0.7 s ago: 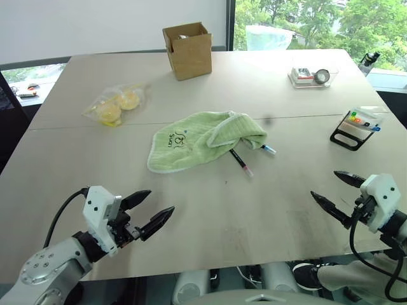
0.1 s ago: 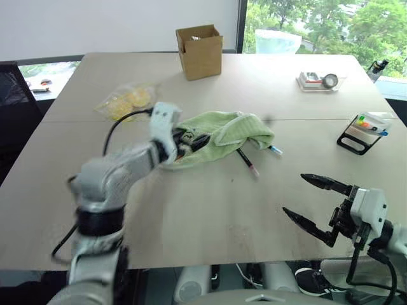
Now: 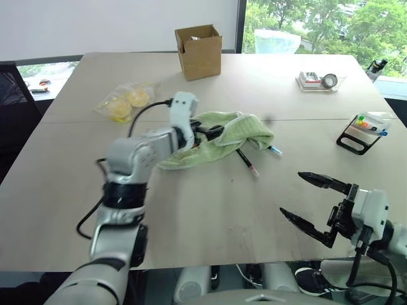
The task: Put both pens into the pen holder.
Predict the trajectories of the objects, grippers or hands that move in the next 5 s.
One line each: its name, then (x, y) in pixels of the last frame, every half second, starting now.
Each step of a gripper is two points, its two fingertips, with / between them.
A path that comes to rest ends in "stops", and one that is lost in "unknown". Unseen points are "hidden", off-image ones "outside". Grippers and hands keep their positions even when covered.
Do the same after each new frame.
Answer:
green towel: (212, 139) (210, 136) (155, 149) (116, 170) (109, 179) (103, 180) (106, 179) (102, 179) stops
blue and black pen: (262, 141) (259, 140) (258, 137) (257, 136) (254, 136) (252, 136) (251, 132) (335, 63) hidden hidden hidden
pink and black pen: (244, 158) (242, 156) (241, 155) (240, 154) (237, 154) stops
left gripper: (202, 122)/(225, 127) (216, 111)/(220, 127) (155, 124)/(151, 137) (117, 148)/(132, 157) (149, 153)/(173, 170) (170, 156)/(190, 179) (171, 159)/(190, 186) (205, 136)/(223, 162) (217, 129)/(236, 154) (223, 128)/(241, 152) (228, 126)/(247, 151)
right gripper: (279, 208)/(298, 172) (274, 185)/(297, 152) (268, 174)/(290, 145) (260, 163)/(278, 138) (247, 149)/(262, 129) (234, 142)/(249, 125) (239, 129)/(245, 122) (337, 49)/(341, 47) (360, 40)/(375, 39) (359, 54)/(388, 52) (359, 67)/(401, 65)

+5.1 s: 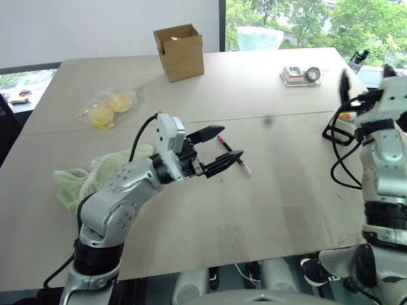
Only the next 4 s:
pink and black pen: (234, 154) (233, 155) (229, 156) (263, 104) (343, 67) (368, 77) (368, 85) hidden (352, 127)
left gripper: (225, 127)/(244, 151) (178, 166)/(195, 189) (166, 167)/(184, 190) (173, 151)/(192, 175) (205, 128)/(224, 151) (216, 120)/(236, 142) (226, 128)/(243, 155) (231, 135)/(245, 164) (188, 146)/(209, 163)
right gripper: (344, 69)/(387, 64) (223, 147)/(242, 129) (215, 151)/(225, 141) (257, 93)/(262, 89) (346, 49)/(352, 49) (373, 60)/(380, 62) (372, 70)/(379, 71) (364, 75)/(406, 78) (292, 144)/(316, 128)

